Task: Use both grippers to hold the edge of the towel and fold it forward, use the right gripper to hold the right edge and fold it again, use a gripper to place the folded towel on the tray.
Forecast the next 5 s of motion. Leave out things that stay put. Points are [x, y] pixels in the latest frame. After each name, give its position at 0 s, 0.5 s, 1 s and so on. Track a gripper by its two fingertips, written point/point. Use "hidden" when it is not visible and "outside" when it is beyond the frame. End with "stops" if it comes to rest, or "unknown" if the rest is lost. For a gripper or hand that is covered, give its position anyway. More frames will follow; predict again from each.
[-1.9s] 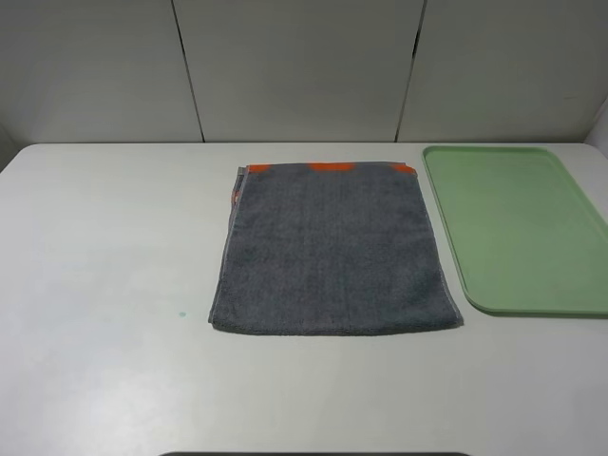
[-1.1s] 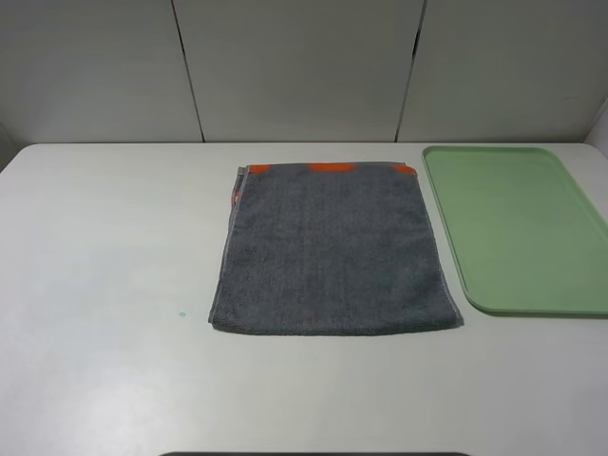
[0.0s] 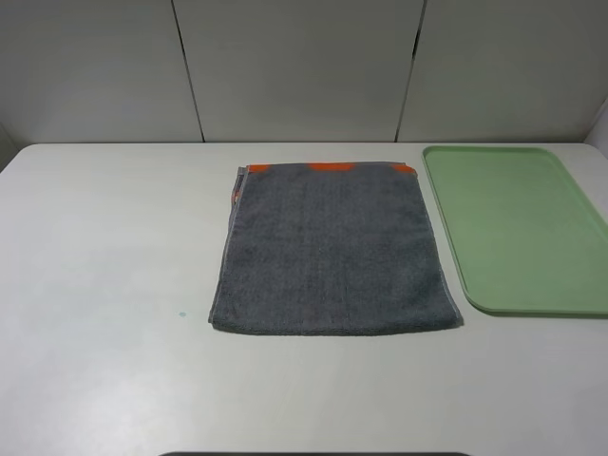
left gripper: outside outside outside outside outside outside [62, 211]/[52, 310] [153, 235]/[139, 318] [202, 255]/[185, 330] [227, 268]/[210, 339] [242, 261]/[228, 329]
right gripper: outside outside outside outside outside outside [505, 197]/[497, 290] [480, 220]/[476, 302] [473, 231]/[471, 308] stops

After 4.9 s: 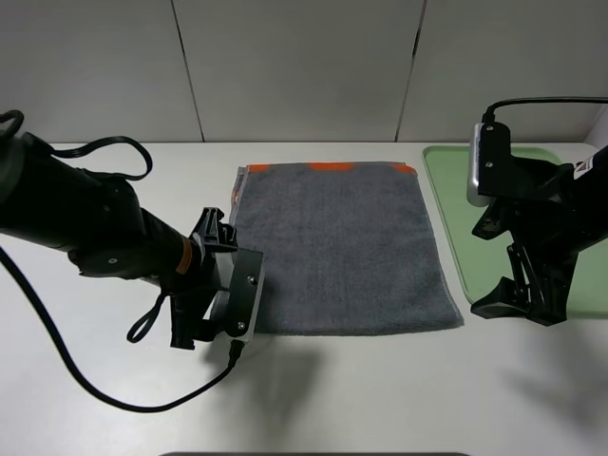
left gripper: [242, 261]/[228, 329] [243, 261]/[229, 329] [243, 261]/[229, 329] [243, 261]/[229, 329] [243, 261]/[229, 329] [243, 261]/[229, 329] [239, 275]/[229, 322] [233, 293]/[229, 313] [230, 302]/[228, 309] [229, 302]/[227, 309] [219, 292]/[218, 299]
right gripper: [472, 233]/[471, 309] [468, 238]/[467, 312] [455, 252]/[452, 321] [441, 266]/[438, 330] [438, 279]/[434, 341] [436, 280]/[432, 341] [434, 285]/[431, 332] [434, 292]/[431, 321] [434, 301]/[431, 316] [438, 307]/[436, 316] [443, 303]/[440, 311]

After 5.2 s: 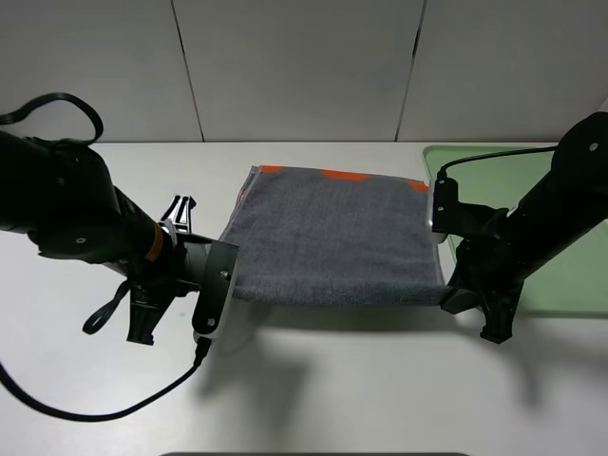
gray towel with orange patches: [333, 241] [328, 249] [323, 257] [322, 264] [324, 270] [326, 276] [324, 275] [319, 272] [311, 276] [300, 280] [296, 275]
left gripper: [211, 282]/[209, 289] [197, 282]/[196, 289] [184, 281]/[182, 289] [177, 286]/[175, 293] [175, 293]/[173, 300] [172, 300]/[170, 308] [165, 292]/[164, 300] [156, 271]/[155, 279] [155, 247]/[154, 255] [163, 226]/[161, 233] [163, 215]/[161, 221]
right gripper: [445, 297]/[442, 305] [445, 299]/[441, 307] [445, 301]/[441, 309] [450, 303]/[447, 312] [460, 307]/[456, 316] [470, 311]/[466, 320] [469, 304]/[465, 313] [459, 296]/[456, 305] [449, 297]/[447, 306] [441, 287]/[438, 295] [430, 254]/[427, 262]

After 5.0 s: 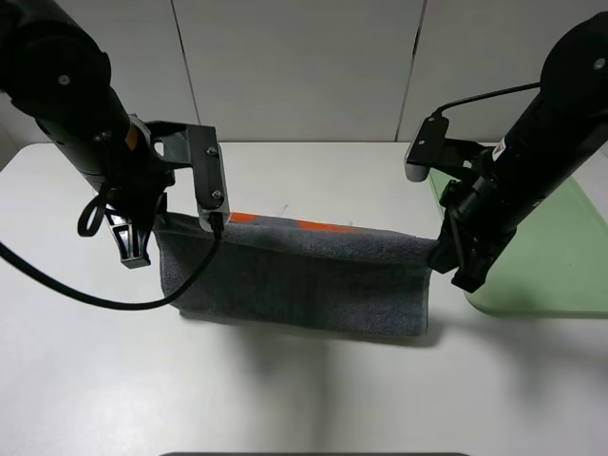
gray towel with orange patches: [296, 276] [291, 272] [296, 270] [298, 264] [301, 256] [304, 251] [302, 251] [306, 269] stops
left gripper: [163, 215]/[161, 221] [159, 214]/[157, 220] [174, 210]/[173, 216] [183, 199]/[181, 206] [189, 188]/[188, 194] [196, 179]/[194, 186] [190, 173]/[189, 182] [189, 163]/[196, 199] stops
right gripper: [431, 256]/[428, 263] [416, 238]/[414, 246] [420, 234]/[418, 242] [416, 223]/[414, 230] [415, 214]/[413, 220] [418, 208]/[416, 215] [418, 206]/[415, 216] [414, 198]/[400, 229] stops

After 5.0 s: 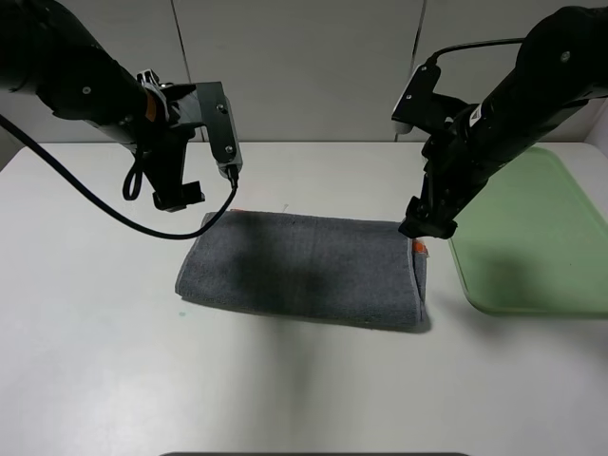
left gripper: [196, 163]/[204, 199] [122, 127]/[129, 165] [67, 100]/[71, 140] outside outside outside outside outside outside outside outside
right gripper: [413, 199]/[399, 230] [411, 193]/[396, 224] [408, 189]/[393, 220] [408, 187]/[392, 219] [408, 187]/[392, 219] [406, 187]/[392, 219] [399, 185]/[389, 215] [388, 178]/[384, 209] [385, 183]/[385, 220] [377, 211]/[379, 246] [386, 240]/[388, 273]

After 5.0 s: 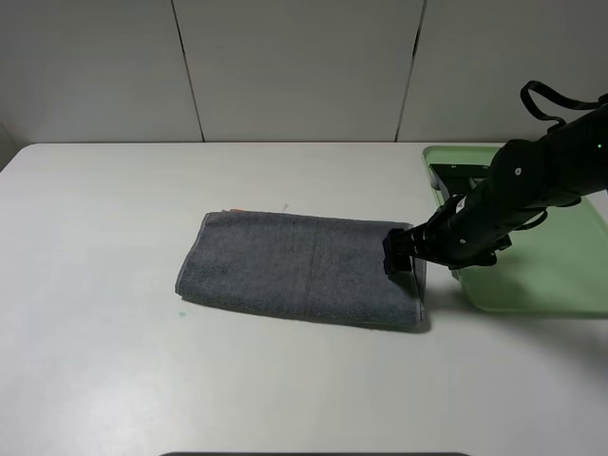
gray towel with orange patches: [306, 269] [306, 269] [306, 269] [307, 270] [307, 271] [308, 272] [326, 274] [354, 275] [380, 276] [401, 274] [421, 273]
right gripper: [386, 240]/[388, 273] [381, 240]/[383, 269] [379, 239]/[401, 270] [374, 240]/[404, 273] [375, 244]/[405, 274] [375, 248]/[406, 276] [392, 244]/[423, 270] [419, 235]/[449, 259] [440, 224]/[471, 247] [444, 205]/[480, 231] [448, 186]/[488, 215]

